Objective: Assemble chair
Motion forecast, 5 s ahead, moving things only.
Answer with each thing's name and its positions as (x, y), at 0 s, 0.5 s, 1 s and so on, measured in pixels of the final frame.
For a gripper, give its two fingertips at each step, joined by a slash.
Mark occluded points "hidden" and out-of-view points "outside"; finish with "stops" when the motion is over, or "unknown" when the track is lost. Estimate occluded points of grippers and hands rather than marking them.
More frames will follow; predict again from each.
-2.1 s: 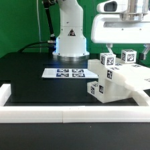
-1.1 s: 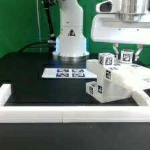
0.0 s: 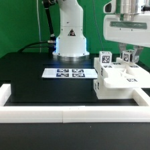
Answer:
gripper: (126, 59)/(132, 61) (130, 59)/(132, 61) (131, 59)/(130, 61) (131, 58)/(134, 62) (127, 58)/(141, 61) (122, 58)/(143, 60) (124, 58)/(141, 60) (128, 59)/(136, 60) (129, 58)/(136, 60) (130, 58)/(135, 60) (132, 58)/(133, 60)

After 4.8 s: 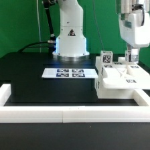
gripper: (132, 58)/(134, 60) (133, 58)/(133, 60) (134, 58)/(133, 60) (133, 58)/(133, 62) (129, 57)/(138, 62) (124, 58)/(142, 61) (120, 59)/(143, 61) (117, 59)/(142, 60) (124, 59)/(135, 60) (125, 59)/(134, 60) (126, 59)/(134, 61)

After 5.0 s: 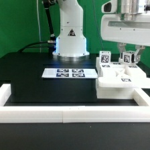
gripper: (126, 59)/(134, 61) (128, 59)/(133, 61) (129, 59)/(132, 61) (131, 59)/(130, 61) (131, 59)/(130, 61) (128, 57)/(136, 62) (124, 57)/(142, 61) (120, 58)/(143, 60) (124, 58)/(139, 60) (126, 59)/(136, 60) (127, 58)/(136, 60)

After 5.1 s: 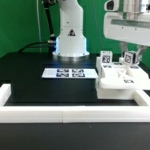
white cube chair nut: (131, 58) (133, 58) (134, 59) (136, 59) (135, 60) (133, 61) (131, 63) (130, 63) (130, 64) (130, 63) (131, 62)
white chair assembly: (120, 77) (121, 77) (122, 77) (123, 77) (122, 79) (120, 81) (118, 84) (117, 85) (117, 85) (117, 85) (118, 85)
gripper: (127, 58)/(135, 60) (129, 58)/(134, 60) (132, 58)/(134, 60) (135, 58)/(135, 60) (138, 59)/(137, 61) (138, 58)/(138, 62) (132, 58)/(144, 63) (130, 57)/(147, 60) (131, 48)/(149, 49) (127, 50)/(145, 52) (124, 54)/(141, 57)

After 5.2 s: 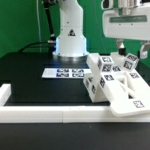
white cube chair nut: (131, 62) (131, 62) (131, 62) (131, 62) (131, 62) (131, 62) (131, 62) (131, 62) (128, 60) (125, 59) (122, 58)
white chair assembly: (118, 84) (119, 84) (119, 84) (119, 84) (119, 84) (119, 84) (119, 84) (119, 84) (117, 82) (114, 80) (112, 78)
gripper: (123, 55)/(140, 58) (122, 53)/(139, 55) (118, 48)/(134, 49) (117, 49)/(133, 51) (111, 48)/(125, 49) (106, 50)/(120, 52) (106, 51)/(119, 53) (104, 51)/(116, 53) (101, 53)/(114, 56) (99, 55)/(111, 58) (99, 56)/(111, 59)

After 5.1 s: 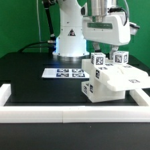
gripper: (99, 56)/(111, 59) (99, 56)/(111, 59) (99, 56)/(111, 59) (99, 56)/(111, 59) (100, 47)/(113, 49) (106, 41)/(120, 41) (107, 44)/(125, 44) (109, 50)/(128, 52) (110, 57)/(128, 60) (115, 58)/(123, 60) (116, 58)/(122, 60)

